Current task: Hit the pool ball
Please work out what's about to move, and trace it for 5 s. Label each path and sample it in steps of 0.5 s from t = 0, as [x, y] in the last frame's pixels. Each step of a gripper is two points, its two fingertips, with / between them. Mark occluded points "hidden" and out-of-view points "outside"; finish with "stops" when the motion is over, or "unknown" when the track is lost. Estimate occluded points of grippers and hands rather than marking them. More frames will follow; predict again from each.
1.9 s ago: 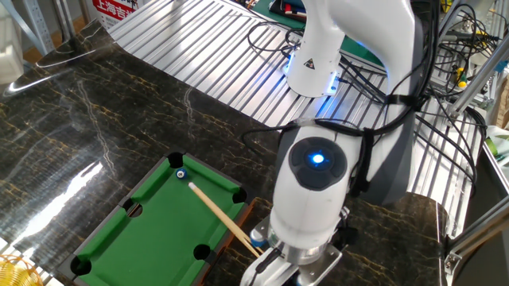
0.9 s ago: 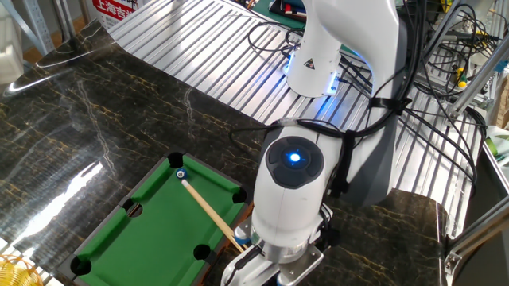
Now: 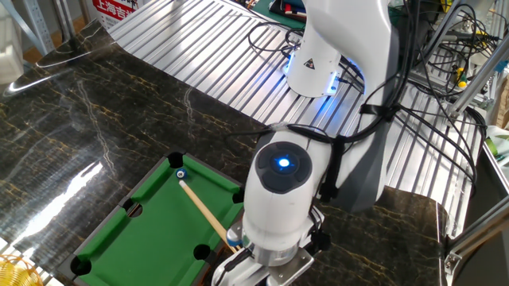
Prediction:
wooden pool cue: [222, 238] [221, 240] [220, 239] [220, 238] [220, 238] [220, 238] [220, 238] [220, 238] [220, 236] [213, 226] [200, 215]
gripper: [266, 283]/outside outside outside outside outside [261, 284]/outside [260, 284]/outside [260, 284]/outside [260, 283]/outside [248, 268]/[242, 272] [232, 254]/[226, 258]

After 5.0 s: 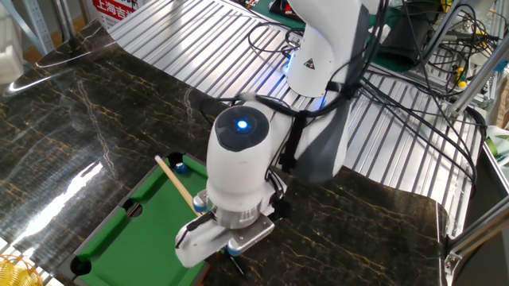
wooden pool cue: [200, 215] [212, 223] [218, 224] [226, 225] [232, 226] [241, 226] [244, 223] [243, 222] [233, 218] [240, 223] [235, 229]
gripper: [232, 254]/[226, 258] [242, 260]/[237, 264] [271, 273]/[266, 278] [276, 267]/[272, 272] [277, 259]/[273, 264] [280, 256]/[276, 261] [282, 255]/[278, 259] [281, 254]/[277, 259] [270, 249]/[265, 253] [283, 255]/[279, 260] [287, 257]/[285, 262]

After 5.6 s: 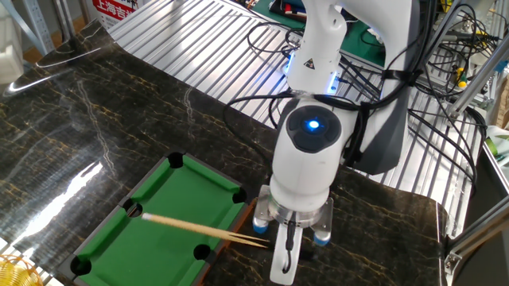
wooden pool cue: [228, 236] [220, 239] [210, 244] [206, 251] [209, 254] [206, 257] [201, 253] [196, 247] [190, 244] [188, 244] [182, 242]
gripper: [284, 251]/[283, 257] [279, 243]/[280, 250] [274, 237]/[276, 243] [267, 229]/[270, 236] [260, 223]/[264, 229] [253, 218]/[257, 223] [238, 208]/[244, 212] [225, 198]/[231, 202] stops

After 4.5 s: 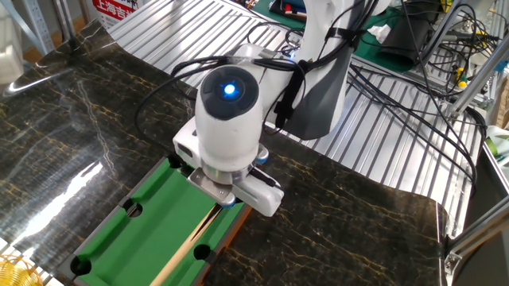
wooden pool cue: [188, 244] [182, 242] [168, 236] [165, 224] [175, 218] stops
gripper: [225, 197]/[230, 201] [221, 194]/[226, 198] [203, 178]/[208, 181] [210, 170]/[215, 173] [213, 167]/[218, 170] [211, 167]/[216, 170] stops

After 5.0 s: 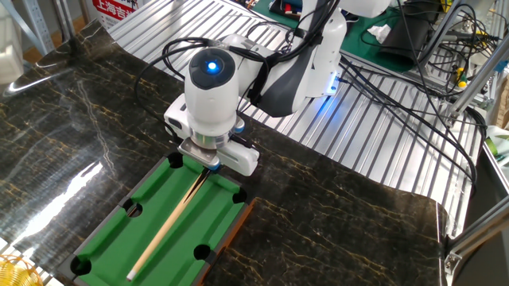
gripper: [209, 167]/[214, 170] [209, 168]/[214, 170] [209, 168]/[214, 170] [209, 168]/[214, 170] [209, 168]/[214, 170] [206, 166]/[218, 172] [195, 159]/[226, 174] [195, 158]/[226, 173] [195, 158]/[226, 173] [195, 158]/[226, 173] [211, 163]/[211, 163]

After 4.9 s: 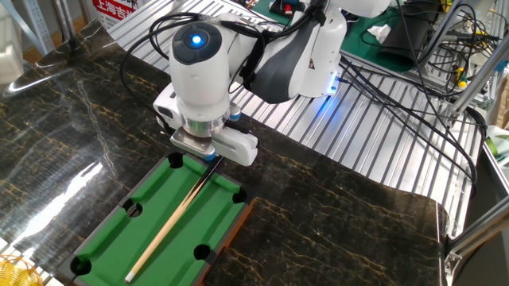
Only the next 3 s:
gripper: [206, 162]/[215, 166] [222, 162]/[222, 162] [225, 159]/[225, 159] [225, 157]/[225, 157] [223, 152]/[223, 152] stops

